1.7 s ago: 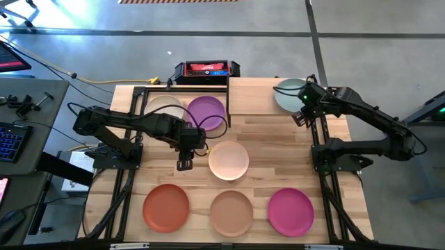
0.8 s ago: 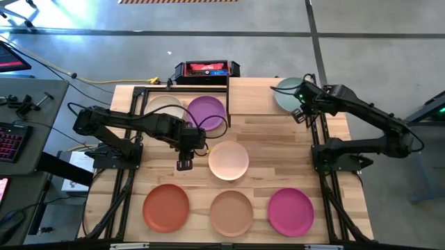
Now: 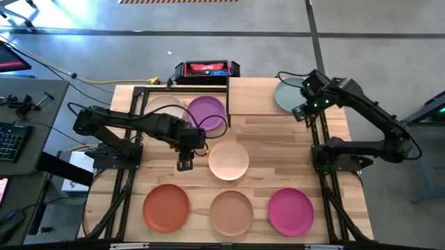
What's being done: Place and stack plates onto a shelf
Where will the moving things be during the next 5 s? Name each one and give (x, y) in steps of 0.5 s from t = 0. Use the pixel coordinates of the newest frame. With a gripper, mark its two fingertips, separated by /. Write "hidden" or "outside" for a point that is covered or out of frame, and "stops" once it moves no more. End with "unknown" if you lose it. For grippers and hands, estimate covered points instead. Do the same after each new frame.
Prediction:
pale pink plate: (229, 160) (229, 160) (229, 160) (229, 160) (229, 160) (229, 160) (229, 160) (229, 160) (229, 167) (233, 168) (238, 156)
robot's left gripper: (193, 149)/(193, 156) (190, 156)/(190, 163) (180, 156)/(179, 163) (171, 155)/(169, 162) (162, 153)/(162, 159) stops
robot's right gripper: (300, 115)/(303, 114) (289, 132)/(291, 131) (281, 151)/(283, 150) (269, 165)/(272, 164) (252, 167)/(255, 166) (247, 161)/(250, 160) (247, 158)/(250, 157) (247, 160)/(250, 160) (248, 162)/(248, 162) (249, 159)/(249, 159) (254, 142)/(254, 142)

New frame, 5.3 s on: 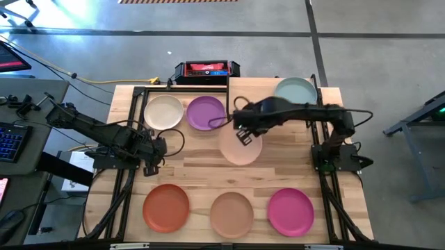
pale pink plate: (241, 144) (267, 106) (277, 101) (287, 96) (297, 90) (297, 91) (296, 94) (296, 94) (293, 93) stops
robot's left gripper: (160, 152)/(160, 159) (165, 142)/(167, 148) (170, 130)/(173, 135) (170, 126)/(173, 131) stops
robot's right gripper: (256, 127)/(256, 127) (288, 96)/(288, 96) (312, 92)/(312, 92) (316, 97)/(316, 97) (315, 97)/(315, 97) (316, 96)/(316, 96) (315, 94)/(318, 96) (314, 99)/(317, 100) (310, 99)/(313, 100) stops

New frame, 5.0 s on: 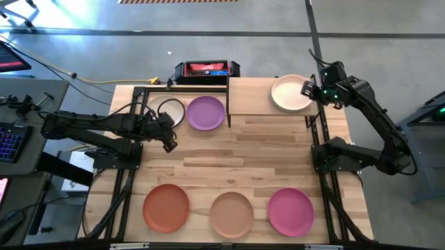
robot's left gripper: (170, 126)/(174, 132) (170, 126)/(174, 132) (169, 124)/(173, 128) (169, 128)/(173, 132) (171, 126)/(175, 130) (170, 125)/(174, 129) (183, 133)/(187, 138) (190, 146)/(193, 150) (204, 158)/(206, 162) (213, 177)/(216, 181) (215, 189)/(217, 193)
robot's right gripper: (309, 96)/(312, 98) (309, 98)/(312, 99) (295, 96)/(298, 96) (284, 107)/(287, 107) (281, 107)/(284, 107) (282, 106)/(284, 105) (281, 107)/(284, 107) (275, 123)/(278, 124) (268, 140)/(270, 140) (261, 150)/(263, 149) (261, 149)/(263, 148)

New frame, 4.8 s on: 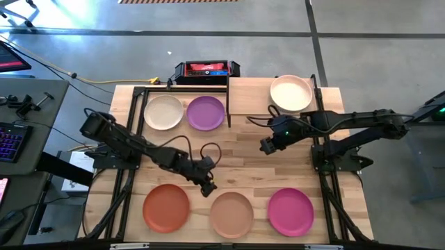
tan plate: (232, 215) (232, 215) (232, 215) (230, 216) (227, 217) (225, 219) (223, 209) (222, 198) (223, 191) (227, 189) (229, 190)
robot's left gripper: (214, 184)/(217, 188) (213, 194)/(216, 198) (212, 197)/(215, 201) (214, 200)/(217, 204) (214, 199)/(217, 204) (215, 200)/(216, 201) (216, 194)/(217, 195) (212, 177)/(212, 177) (214, 171)/(214, 171) (216, 170)/(216, 170) (219, 171)/(219, 171)
robot's right gripper: (261, 149)/(263, 148) (261, 149)/(263, 148) (261, 149)/(263, 148) (261, 149)/(263, 148) (261, 150)/(263, 149) (261, 151)/(264, 150) (261, 158)/(264, 157) (253, 177)/(255, 175) (244, 179)/(247, 178) stops

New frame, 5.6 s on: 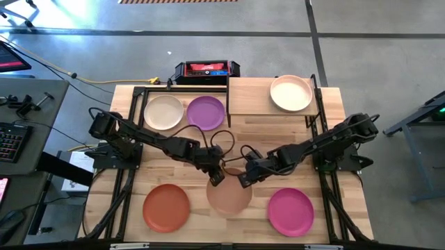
tan plate: (229, 192) (234, 190) (243, 183) (252, 172) (268, 144) (284, 117) (298, 94) (298, 91) (298, 87) (295, 89) (292, 91)
robot's left gripper: (222, 172)/(223, 174) (222, 173)/(224, 175) (225, 167)/(226, 170) (227, 155)/(228, 158) (227, 140)/(228, 143) (224, 121)/(225, 123) (222, 114)/(223, 117) (217, 104)/(218, 107) (210, 98)/(211, 101) stops
robot's right gripper: (246, 178)/(246, 178) (249, 176)/(249, 176) (261, 169)/(261, 169) (268, 163)/(268, 163) (284, 134)/(284, 134) (309, 106)/(309, 106) (318, 100)/(318, 100) (316, 101)/(316, 101) (317, 99)/(317, 99) (311, 100)/(311, 100) (311, 99)/(311, 99)

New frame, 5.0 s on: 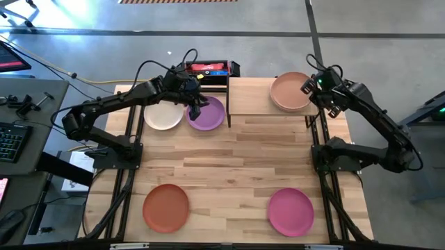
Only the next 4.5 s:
robot's left gripper: (208, 100)/(209, 103) (208, 100)/(209, 103) (208, 100)/(209, 104) (206, 102)/(207, 105) (203, 101)/(205, 104) (201, 96)/(202, 99) (200, 96)/(201, 99) (200, 97)/(201, 100) (197, 101)/(198, 104) (196, 114)/(197, 117)
robot's right gripper: (311, 99)/(311, 99) (308, 98)/(308, 98) (307, 100)/(308, 101) (303, 100)/(307, 102) (284, 106)/(288, 108) (264, 98)/(267, 99) (266, 97)/(269, 99) (270, 99)/(274, 101) (256, 101)/(259, 102) (250, 111)/(253, 111)

